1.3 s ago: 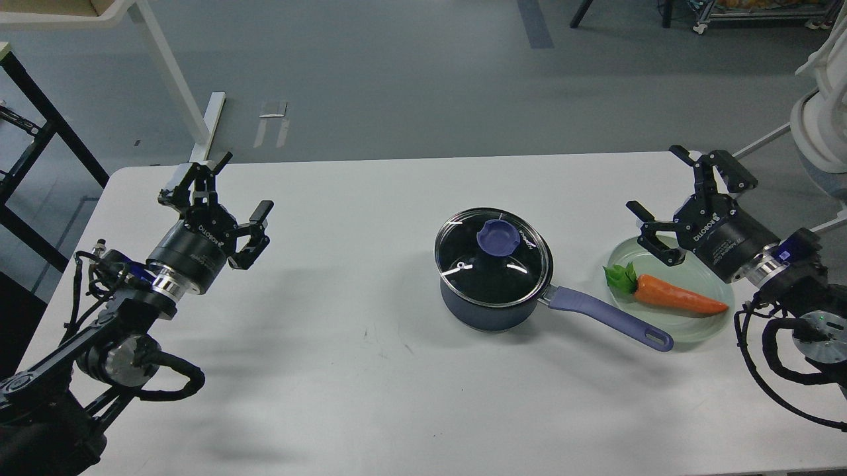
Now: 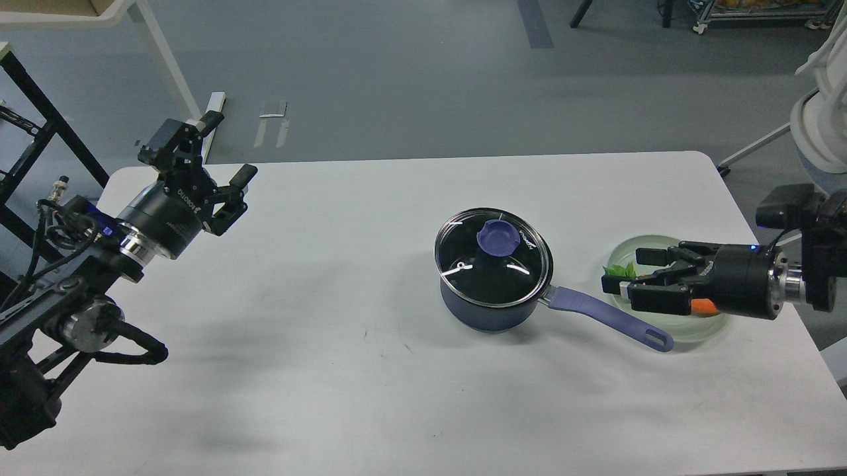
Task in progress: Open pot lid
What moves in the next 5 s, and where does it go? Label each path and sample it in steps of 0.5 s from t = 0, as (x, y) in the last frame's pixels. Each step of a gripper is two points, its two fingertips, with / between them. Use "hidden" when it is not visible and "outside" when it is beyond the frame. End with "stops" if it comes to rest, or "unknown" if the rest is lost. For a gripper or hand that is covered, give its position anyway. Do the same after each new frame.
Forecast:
glass lid with blue knob: (494, 258) (494, 258) (494, 258) (494, 258) (496, 258) (496, 258) (497, 258) (498, 258) (494, 254) (438, 240) (248, 274)
robot's left gripper: (214, 114)/(247, 163) (219, 112)/(252, 161) (234, 114)/(263, 163) (315, 112)/(313, 147) (502, 246)/(476, 199) (557, 254)/(532, 202) (538, 264)/(513, 215) (523, 262)/(498, 217) (524, 248)/(513, 230) (460, 210)/(450, 189) (263, 258)/(250, 240)
robot's right gripper: (605, 295)/(636, 267) (605, 338)/(628, 303) (599, 333)/(610, 315) stops

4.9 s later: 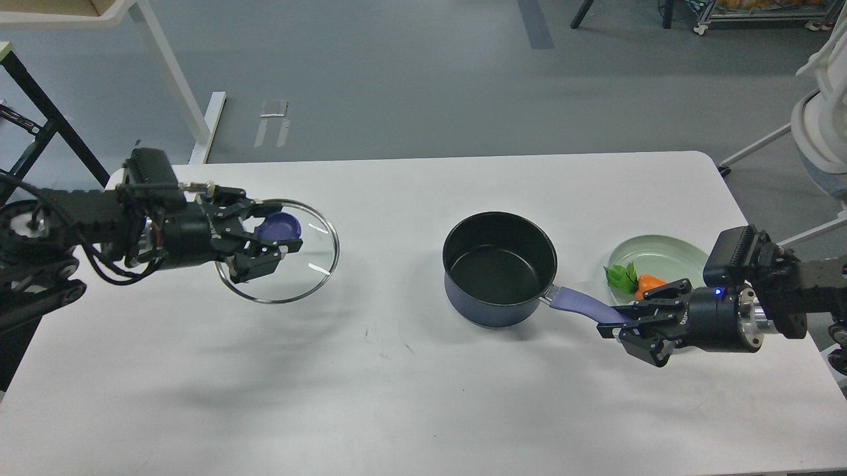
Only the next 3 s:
glass lid with blue knob: (277, 251) (232, 298) (224, 319) (221, 330) stops
robot's left gripper: (286, 243)/(274, 224) (234, 296)/(218, 280) (232, 317)/(210, 293) (232, 316)/(199, 284) (201, 144)/(201, 190) (170, 102)/(200, 155) (192, 116)/(221, 168)
robot's right gripper: (601, 332)/(610, 317) (600, 332)/(609, 316) (600, 333)/(609, 317) (601, 333)/(610, 317) (601, 335)/(615, 313) (621, 282)/(652, 256) (665, 111)/(657, 161)

